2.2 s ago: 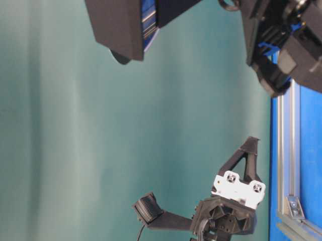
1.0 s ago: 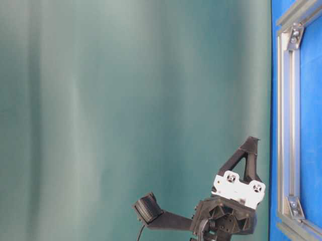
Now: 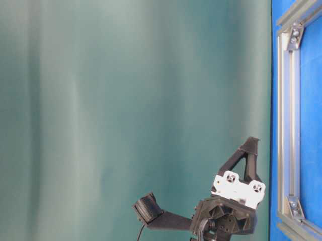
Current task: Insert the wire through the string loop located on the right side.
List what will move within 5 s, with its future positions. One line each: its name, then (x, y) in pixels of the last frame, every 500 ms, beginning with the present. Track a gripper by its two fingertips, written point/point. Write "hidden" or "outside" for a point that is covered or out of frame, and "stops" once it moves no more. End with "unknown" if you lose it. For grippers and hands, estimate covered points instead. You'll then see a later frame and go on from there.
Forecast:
left gripper: (255, 138)/(255, 138) (255, 138)/(255, 138) (255, 138)/(255, 138) (255, 138)/(255, 138) (255, 138)/(255, 138) (255, 138)/(255, 138) (255, 137)/(255, 137) (255, 136)/(255, 136) (255, 135)/(255, 135) (263, 129)/(263, 129) (283, 117)/(282, 117)

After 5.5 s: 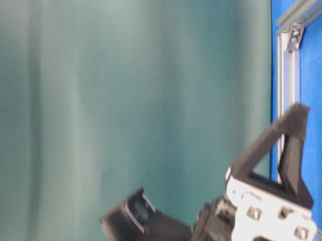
left gripper: (302, 105)/(301, 105) (293, 35)/(292, 35) (296, 3)/(290, 3) outside outside outside outside outside outside outside outside

